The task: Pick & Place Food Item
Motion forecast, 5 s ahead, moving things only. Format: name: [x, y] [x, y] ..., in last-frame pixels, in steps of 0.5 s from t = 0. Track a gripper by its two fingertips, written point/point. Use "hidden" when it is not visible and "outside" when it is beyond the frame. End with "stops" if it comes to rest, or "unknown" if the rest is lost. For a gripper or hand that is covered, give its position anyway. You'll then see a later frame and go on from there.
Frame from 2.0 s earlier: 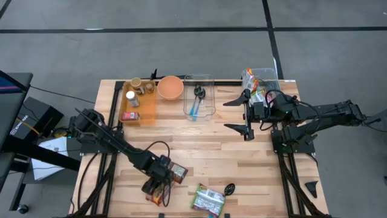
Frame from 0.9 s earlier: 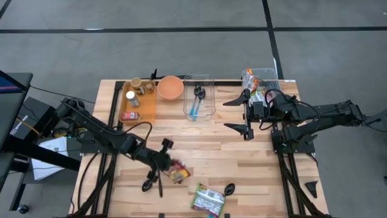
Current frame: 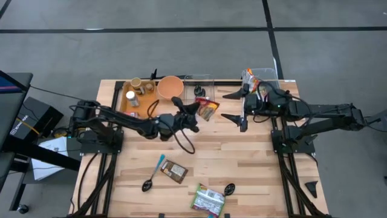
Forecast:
red snack packet: [207, 108] [206, 112] [205, 115] [204, 117] [203, 117] [203, 114] [205, 110] [207, 105] [218, 95] [234, 83] [253, 78]
robot's left gripper: [200, 103]/[200, 103] [200, 110]/[200, 110] [198, 109]/[198, 109] [199, 109]/[199, 109] [199, 110]/[199, 110] [199, 110]/[199, 110] [195, 107]/[198, 111] [187, 107]/[192, 117] [177, 112]/[182, 123] stops
robot's right gripper: [221, 114]/[223, 97] [217, 113]/[220, 97] [205, 118]/[208, 102] [203, 116]/[206, 104] [204, 111]/[205, 109] [204, 111]/[204, 111] [205, 111]/[205, 111] [209, 102]/[209, 102] [219, 93]/[219, 93] [241, 80]/[241, 80] [261, 74]/[261, 74]

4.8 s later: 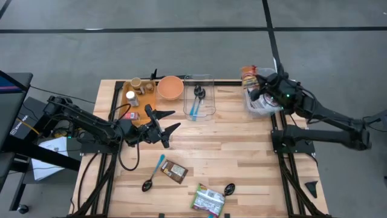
red snack packet: [250, 77] [259, 79] [257, 85] [255, 87] [255, 89] stops
robot's right gripper: [256, 76]/[256, 76] [264, 76]/[264, 76] [261, 83]/[261, 83] [257, 90]/[257, 90] [255, 92]/[256, 92] [255, 93]/[255, 93] [254, 94]/[255, 94] [254, 94]/[254, 94] [251, 93]/[255, 91] [251, 87]/[259, 83] [249, 95]/[255, 89]

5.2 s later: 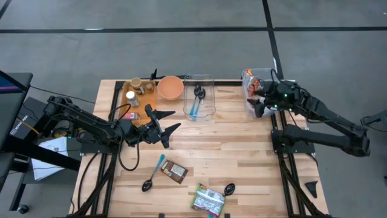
robot's left gripper: [176, 112]/[181, 123] [176, 112]/[181, 123] [176, 112]/[181, 123] [176, 112]/[181, 123] [178, 112]/[183, 123] [180, 105]/[184, 116] stops
robot's right gripper: [247, 99]/[252, 93] [238, 120]/[239, 110] [236, 129]/[235, 118] [235, 130]/[233, 119] [228, 134]/[230, 125] [229, 157]/[231, 149] [226, 192]/[224, 182] [216, 192]/[213, 183] [213, 199]/[211, 191] [213, 198]/[212, 190] [212, 198]/[211, 193]

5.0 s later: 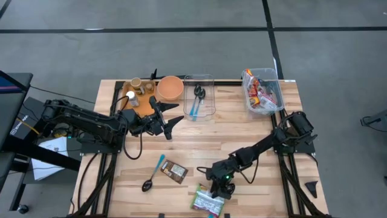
green and white snack pouch: [208, 200] [208, 203] [208, 202] [208, 199] [208, 193] [207, 187] [206, 182] [206, 179] [206, 179] stops
robot's right gripper: [212, 198]/[211, 193] [211, 199]/[211, 195] [211, 195]/[210, 195] [210, 191]/[210, 191] [209, 180]/[209, 180] [209, 174]/[209, 173] [211, 180]/[209, 173] [209, 180]/[208, 171] [207, 178]/[208, 173] [207, 177]/[207, 177] [206, 173]/[206, 173]

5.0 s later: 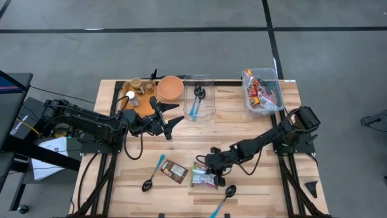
green and white snack pouch: [205, 176] [214, 149] [226, 126] [236, 106] [256, 87] [266, 81] [268, 86] [267, 91] stops
robot's left gripper: [180, 106]/[184, 117] [180, 103]/[184, 114] [179, 96]/[183, 106] stops
robot's right gripper: [206, 173]/[206, 173] [218, 147]/[218, 147] [231, 125]/[231, 125] [239, 106]/[239, 106] [261, 85]/[261, 85] [273, 82]/[273, 82] [271, 86]/[271, 86] [267, 89]/[267, 89] [264, 88]/[267, 87] [258, 88]/[263, 85] [253, 108]/[254, 102]

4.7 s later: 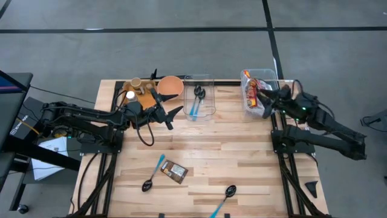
brown food packet: [174, 171] [174, 171] [174, 171] [174, 171] [174, 171] [174, 171] [174, 171] [174, 171] [174, 171] [175, 168] [175, 162]
robot's left gripper: [179, 95]/[183, 106] [179, 95]/[183, 106] [179, 96]/[184, 107] [184, 130]/[184, 141] [181, 144]/[181, 157] [193, 158]/[193, 169] [189, 166]/[190, 176] [182, 175]/[183, 185] [177, 171]/[179, 178] [178, 174]/[178, 174] [183, 170]/[183, 170]
robot's right gripper: [256, 94]/[259, 90] [251, 112]/[252, 106] [248, 114]/[248, 108] [249, 111]/[249, 105] [250, 109]/[250, 103] [249, 111]/[250, 105] [249, 114]/[249, 108] stops

